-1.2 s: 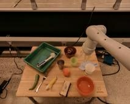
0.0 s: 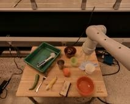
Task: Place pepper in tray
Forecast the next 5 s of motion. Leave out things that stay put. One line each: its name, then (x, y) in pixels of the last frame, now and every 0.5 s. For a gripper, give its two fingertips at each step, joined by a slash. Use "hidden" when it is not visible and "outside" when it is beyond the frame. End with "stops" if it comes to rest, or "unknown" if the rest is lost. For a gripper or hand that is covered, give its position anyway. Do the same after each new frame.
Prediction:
robot's right gripper: (85, 64)/(79, 57) (85, 64)/(79, 57) (85, 64)/(79, 57) (77, 65)/(71, 58) (62, 65)/(55, 59) (48, 68)/(41, 63) (41, 72)/(33, 68) (41, 72)/(33, 68) (35, 77)/(27, 73) (32, 80)/(24, 78) (39, 80)/(31, 77)

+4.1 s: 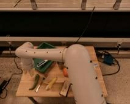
green pepper: (36, 83) (36, 83) (36, 83) (36, 83) (36, 83) (36, 83) (36, 83) (33, 82) (30, 76) (33, 69) (37, 62)
robot's right gripper: (33, 78)/(25, 75) (33, 80)/(25, 78) (40, 80)/(31, 78) (40, 82)/(32, 79) (39, 83)/(31, 80) (39, 83)/(31, 81) (39, 84)/(31, 82) (34, 82)/(33, 82) (31, 77)/(30, 77) (33, 67)/(33, 67) (39, 62)/(38, 61)

